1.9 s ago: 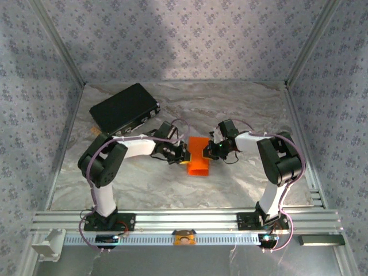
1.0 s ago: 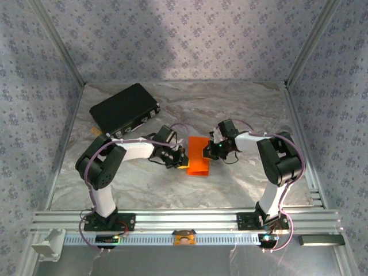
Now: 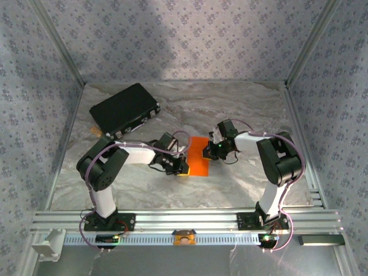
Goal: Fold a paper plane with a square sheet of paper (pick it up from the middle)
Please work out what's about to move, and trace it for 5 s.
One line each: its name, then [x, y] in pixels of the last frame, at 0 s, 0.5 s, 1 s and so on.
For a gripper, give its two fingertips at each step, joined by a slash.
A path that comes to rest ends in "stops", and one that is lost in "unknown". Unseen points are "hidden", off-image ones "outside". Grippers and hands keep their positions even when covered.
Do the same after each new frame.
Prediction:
robot's left gripper: [189, 174]/[189, 174] [184, 172]/[184, 172] [189, 161]/[189, 161] [187, 170]/[187, 170] [188, 152]/[188, 152] [188, 152]/[188, 152] [188, 147]/[188, 147] stops
robot's right gripper: [203, 157]/[203, 157] [202, 158]/[202, 158] [199, 162]/[199, 162] [199, 162]/[199, 162] [199, 162]/[199, 162] [199, 162]/[199, 162] [199, 162]/[199, 162] [197, 160]/[200, 160] [203, 157]/[208, 159] [202, 170]/[209, 174] [201, 176]/[207, 180]

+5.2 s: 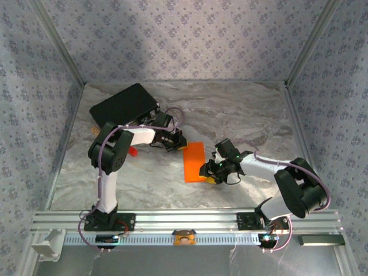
robot's left gripper: [187, 147]/[187, 147] [187, 147]/[187, 147] [187, 147]/[187, 147] [187, 147]/[187, 147] [188, 147]/[188, 147] [186, 138]/[193, 135] [182, 144]/[189, 143] [188, 154]/[196, 159] [198, 167]/[206, 178] [196, 167]/[205, 179] [198, 166]/[205, 176]
robot's right gripper: [200, 176]/[206, 180] [198, 174]/[205, 178] [195, 169]/[202, 173] [191, 158]/[198, 161] [195, 159]/[198, 161] [199, 160]/[200, 160] [201, 156]/[203, 157] stops

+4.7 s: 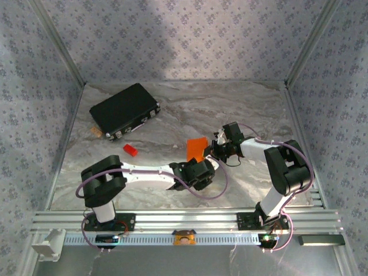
robot's left gripper: [197, 165]/[206, 178] [198, 167]/[204, 174] [199, 167]/[199, 167] [204, 163]/[204, 163] [204, 165]/[204, 165] [203, 167]/[204, 167] [203, 166]/[205, 167] [204, 166]/[204, 166] [203, 166]/[203, 166] [199, 162]/[199, 162] [196, 164]/[196, 164]
robot's right gripper: [203, 156]/[203, 156] [203, 156]/[203, 157] [208, 150]/[212, 153] [222, 151]/[226, 154] [211, 161]/[212, 161] [208, 166]/[209, 166] stops

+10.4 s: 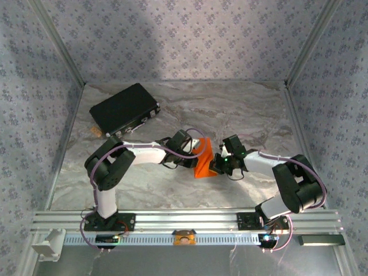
robot's right gripper: [209, 169]/[210, 169] [210, 169]/[210, 169] [210, 169]/[210, 169] [210, 168]/[210, 169] [210, 166]/[210, 167] [203, 159]/[203, 159] [202, 160]/[202, 161] [204, 163]/[204, 163] [208, 157]/[208, 157] [211, 155]/[211, 155] [214, 155]/[214, 155]

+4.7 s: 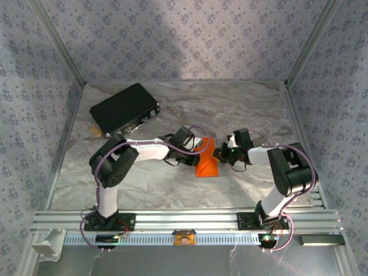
robot's left gripper: [198, 163]/[198, 163] [198, 163]/[198, 163] [198, 163]/[198, 163] [197, 162]/[198, 162] [193, 153]/[196, 153] [203, 168]/[203, 168] [205, 167]/[205, 167] [203, 170]/[203, 170] [204, 172]/[204, 172] [205, 171]/[205, 171] [200, 173]/[200, 173]
robot's right gripper: [213, 156]/[213, 156] [217, 154]/[217, 154] [204, 156]/[205, 157] [204, 161]/[205, 161] stops

